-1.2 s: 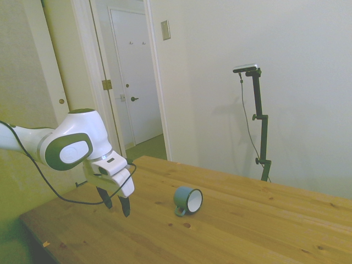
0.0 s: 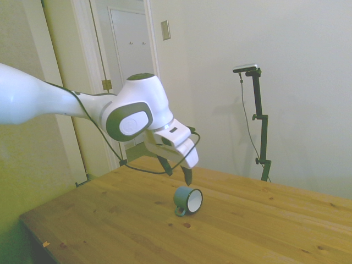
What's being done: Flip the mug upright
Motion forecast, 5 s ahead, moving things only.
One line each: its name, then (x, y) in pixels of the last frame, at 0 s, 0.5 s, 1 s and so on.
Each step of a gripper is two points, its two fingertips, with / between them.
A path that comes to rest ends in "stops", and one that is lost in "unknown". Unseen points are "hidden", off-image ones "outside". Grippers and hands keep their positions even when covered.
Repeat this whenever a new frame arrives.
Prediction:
gripper: (188, 183)/(171, 174) (212, 188)/(194, 177) (209, 196)/(192, 182) (200, 198)/(185, 182) (196, 203)/(182, 187) (189, 200)/(176, 183) (184, 196)/(172, 180) (184, 195)/(171, 179) (182, 196)/(173, 183) (181, 194)/(176, 187) (179, 189)/(179, 189)

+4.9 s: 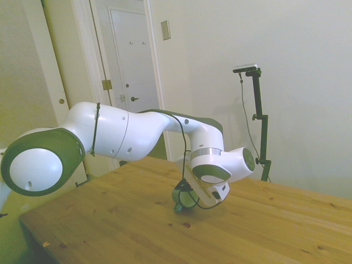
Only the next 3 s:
gripper: (179, 190)/(178, 189) (183, 186)/(183, 186) (181, 193)/(181, 193) (177, 194)/(177, 194) (179, 193)/(179, 193) (181, 192)/(178, 190) (171, 188)/(160, 183)

